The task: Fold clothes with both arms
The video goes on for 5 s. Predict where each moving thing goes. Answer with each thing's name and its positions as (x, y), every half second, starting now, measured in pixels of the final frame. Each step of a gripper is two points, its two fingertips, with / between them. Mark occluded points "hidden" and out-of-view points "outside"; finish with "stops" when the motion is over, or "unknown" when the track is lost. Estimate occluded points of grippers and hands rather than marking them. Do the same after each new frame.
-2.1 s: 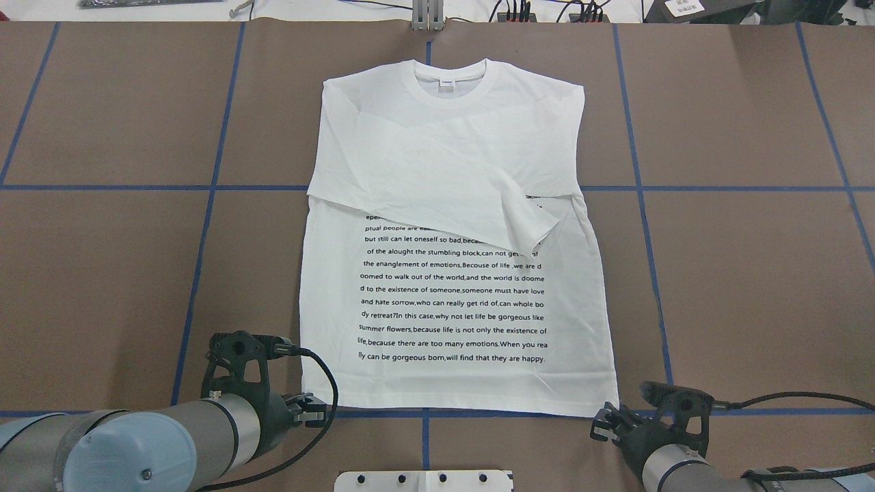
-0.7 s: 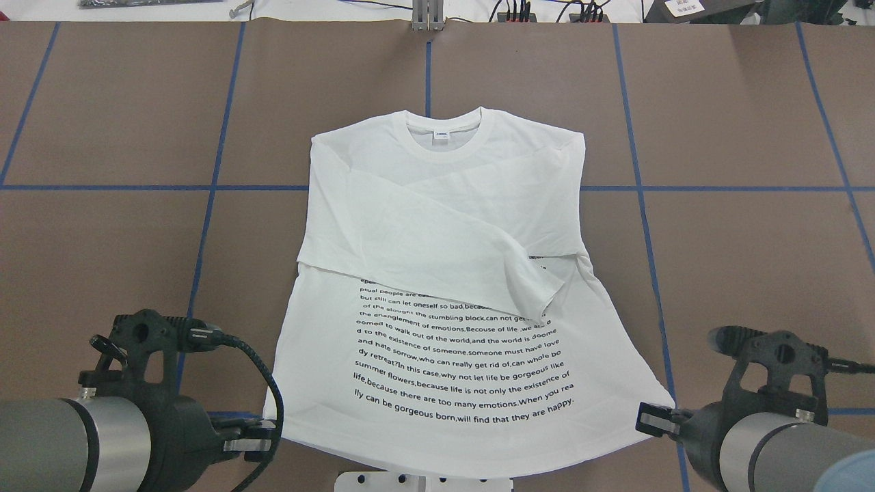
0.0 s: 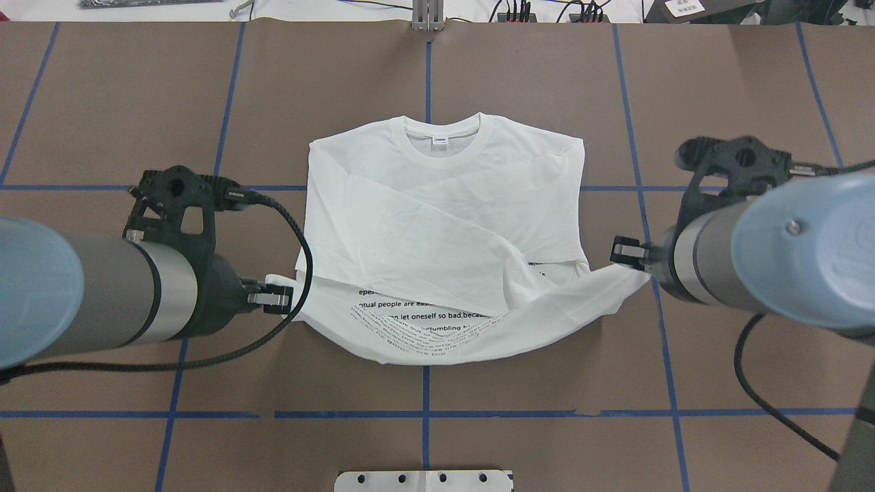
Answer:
white printed T-shirt: (450, 245) (451, 218) (447, 212) (443, 210) (441, 207) (440, 206) (440, 206) (440, 206) (440, 206) (440, 205) (419, 202)
robot's left gripper: (274, 299)/(275, 299) (286, 187)/(287, 187) (306, 152)/(306, 153) (312, 132)/(312, 132) (306, 127)/(307, 127) (293, 121)/(318, 127) (252, 170)/(300, 183) (263, 249)/(307, 258) (291, 272)/(319, 276) (311, 268)/(312, 268) (270, 230)/(271, 231)
robot's right gripper: (649, 271)/(651, 272) (637, 161)/(639, 161) (590, 137)/(592, 137) (578, 150)/(579, 150) (574, 156)/(577, 156) (571, 136)/(604, 141) (590, 134)/(644, 136) (591, 134)/(644, 137) (591, 135)/(644, 137) (590, 135)/(644, 138) (578, 142)/(632, 146)

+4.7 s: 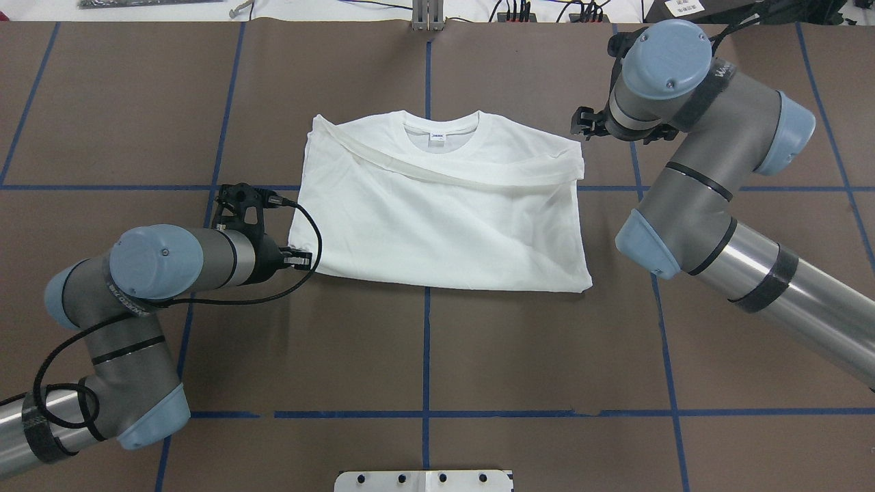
white printed T-shirt: (440, 205) (395, 198) (350, 179) (319, 155) (317, 153) (317, 153) (317, 153) (317, 153) (327, 160) (349, 177) (386, 213)
robot's left gripper: (299, 254)/(300, 254) (231, 195)/(231, 195) (222, 111)/(223, 112) (191, 53)/(201, 58) (173, 55)/(217, 79) (174, 65)/(219, 88) (184, 76)/(229, 97) (180, 81)/(225, 102) (177, 84)/(222, 105) (179, 86)/(224, 106) (190, 94)/(233, 114)
robot's right gripper: (588, 136)/(642, 139) (565, 148)/(618, 153) (546, 157)/(599, 165) (524, 168)/(576, 181) (461, 171)/(503, 200) (419, 178)/(454, 208) (412, 206)/(440, 230) (423, 214)/(447, 232) (432, 221)/(434, 223) (446, 224)/(448, 226) (510, 280)/(512, 282)

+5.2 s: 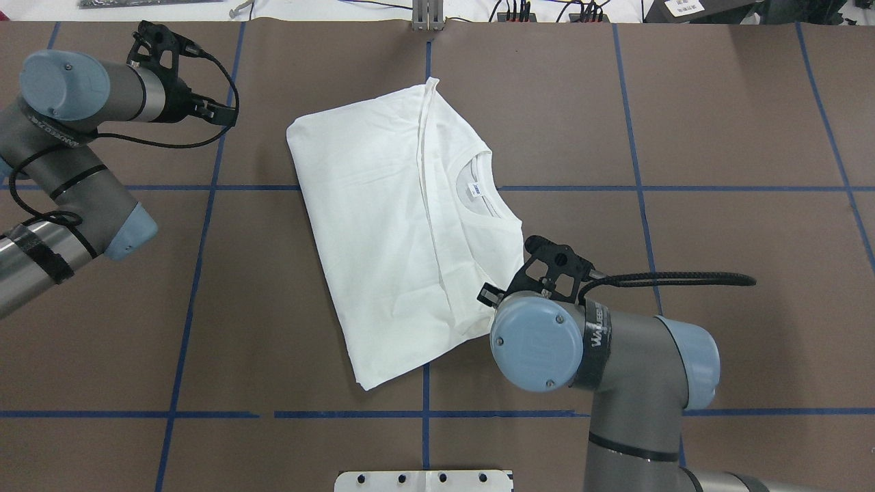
white printed T-shirt: (403, 232) (414, 248) stops
robot's left gripper: (193, 96)/(236, 115) (212, 110)/(254, 128) (219, 118)/(260, 135) (214, 123)/(255, 140) (206, 127)/(247, 145) stops
robot's right gripper: (517, 303)/(520, 304) (509, 327)/(532, 338) (494, 248)/(547, 266) (441, 203)/(489, 220) (422, 196)/(465, 211) (432, 206)/(474, 218) (447, 214)/(489, 220) (488, 211)/(530, 207) (541, 218)/(590, 210) (475, 227)/(530, 228) (431, 263)/(481, 263)

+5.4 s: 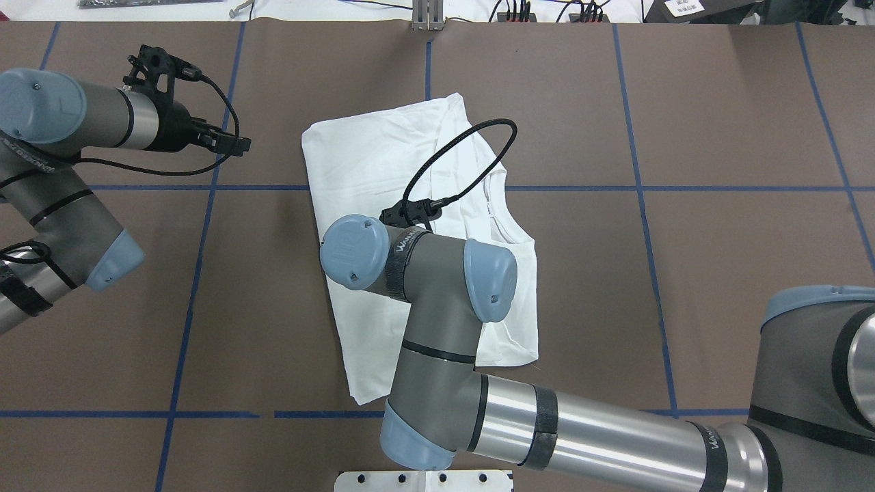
white printed T-shirt: (416, 250) (416, 250) (416, 250) (416, 250) (416, 250) (416, 250) (416, 250) (416, 250) (422, 252) (435, 257) (435, 257)
robot's left gripper: (207, 127)/(248, 145) (207, 127)/(248, 146) (208, 128)/(249, 146) (208, 128)/(249, 146) (209, 128)/(249, 147) (208, 128)/(249, 146) (208, 128)/(249, 147) (209, 129)/(250, 147) (210, 129)/(251, 147) (215, 132)/(256, 150) (254, 181)/(302, 193)
robot's right gripper: (438, 293)/(472, 286) (445, 312)/(473, 304) (453, 315)/(477, 307) (466, 311)/(467, 311) (457, 314)/(467, 312) (448, 326)/(474, 318) (460, 324)/(472, 320) (481, 311)/(481, 311) (547, 321)/(548, 321) (524, 300)/(557, 294) (517, 261)/(575, 256)

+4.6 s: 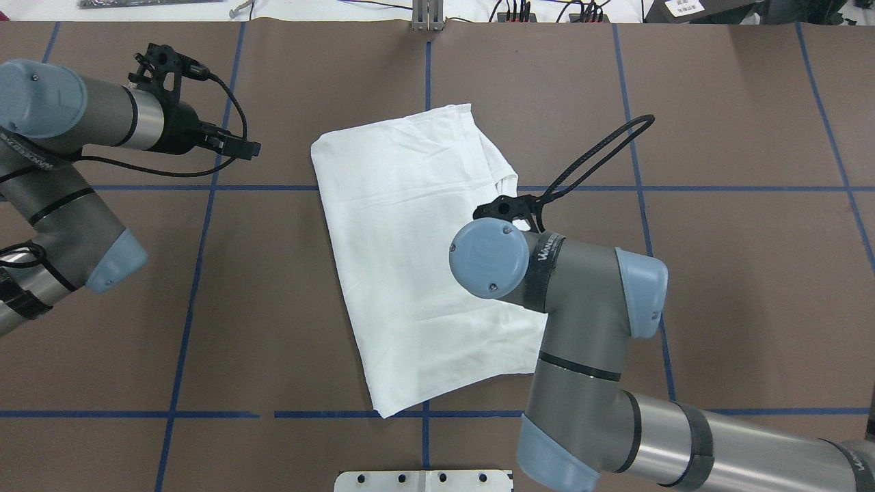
robot's left gripper: (219, 133)/(260, 151) (269, 207)/(318, 218) (320, 343)/(373, 344) (341, 403)/(387, 400) (365, 402)/(400, 400) (365, 402)/(400, 400) (366, 402)/(399, 399) (371, 401)/(398, 399) (378, 400)/(397, 398) (386, 395)/(387, 395) (359, 381)/(359, 381)
robot's right gripper: (515, 288)/(557, 281) (523, 257)/(581, 252) (567, 251)/(620, 249) (578, 250)/(631, 248) (577, 250)/(630, 248) (577, 250)/(629, 249) (577, 250)/(630, 249) (577, 250)/(630, 249) (578, 251)/(630, 249) (579, 250)/(632, 250) (563, 260)/(614, 273)

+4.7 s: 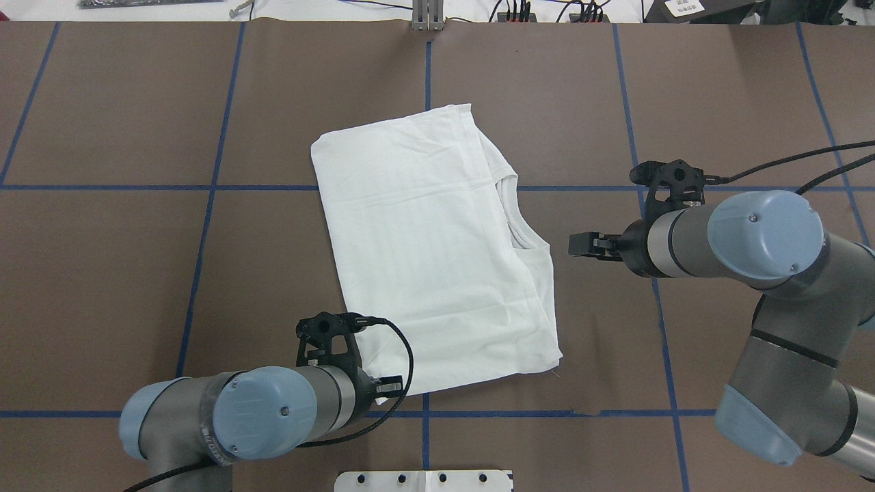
white printed T-shirt: (433, 256) (422, 257) (422, 257) (422, 257) (422, 257) (422, 257) (422, 257) (423, 259) (427, 274) (433, 300) (428, 286)
robot's left gripper: (380, 387)/(381, 387) (343, 380)/(344, 380) (338, 382)/(338, 382) (339, 386)/(340, 386) (341, 388)/(342, 388) (342, 388)/(342, 388) (342, 388)/(342, 388) (342, 388)/(343, 388) (344, 388)/(345, 388) (331, 401)/(332, 401) (331, 360)/(332, 360)
robot's right gripper: (575, 250)/(628, 257) (548, 276)/(598, 295) (519, 311)/(567, 336) (503, 335)/(544, 363) (506, 351)/(545, 379) (500, 352)/(535, 378) (504, 355)/(529, 373) (519, 361)/(521, 363) (520, 360)/(523, 362) (544, 375)/(547, 377) (536, 342)/(539, 344)

